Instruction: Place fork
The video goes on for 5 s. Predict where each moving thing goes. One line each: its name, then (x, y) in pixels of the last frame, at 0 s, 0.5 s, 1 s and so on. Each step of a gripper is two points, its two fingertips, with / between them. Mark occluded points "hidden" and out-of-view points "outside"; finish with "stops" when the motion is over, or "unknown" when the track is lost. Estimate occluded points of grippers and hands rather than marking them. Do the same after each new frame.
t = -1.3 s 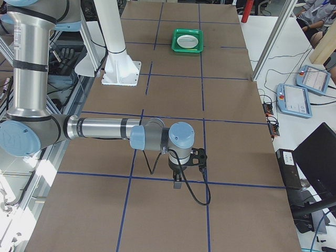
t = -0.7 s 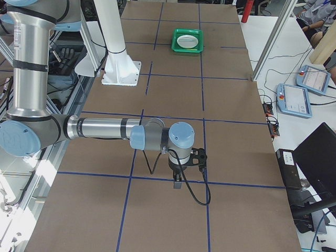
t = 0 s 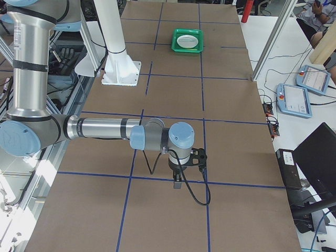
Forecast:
white plastic fork: (187, 40) (187, 40) (187, 40) (187, 40) (187, 40) (187, 40) (187, 40) (187, 39) (188, 36) (188, 33) (188, 33)
robot's left gripper: (191, 3)/(190, 7) (190, 14)/(189, 17) (189, 27)/(188, 32) (187, 35)/(187, 40) (186, 39)/(186, 43) (186, 41)/(186, 44) (186, 41)/(185, 44) (186, 42)/(185, 43) (187, 39)/(187, 40) (187, 32)/(187, 33) (187, 32)/(187, 32)

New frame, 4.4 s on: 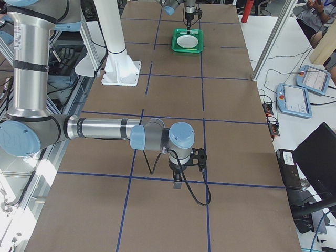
robot's left gripper: (187, 33)/(187, 34) (187, 31)/(187, 32) (188, 34)/(188, 34) (188, 34)/(188, 35) (188, 34)/(188, 35) (188, 33)/(188, 35) (190, 28)/(189, 32) (198, 12)/(196, 17) outside/(196, 0) outside/(184, 2) outside/(182, 2)

